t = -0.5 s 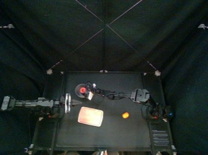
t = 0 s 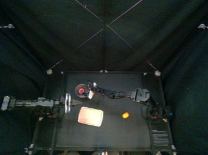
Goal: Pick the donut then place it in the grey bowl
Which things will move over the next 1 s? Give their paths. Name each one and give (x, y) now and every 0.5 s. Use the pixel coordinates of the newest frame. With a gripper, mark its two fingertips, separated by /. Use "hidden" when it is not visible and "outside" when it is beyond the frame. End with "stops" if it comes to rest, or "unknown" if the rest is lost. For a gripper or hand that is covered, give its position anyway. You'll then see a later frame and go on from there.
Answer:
right gripper: (83, 86)/(80, 95) (95, 90)/(93, 99) (105, 95)/(104, 103)

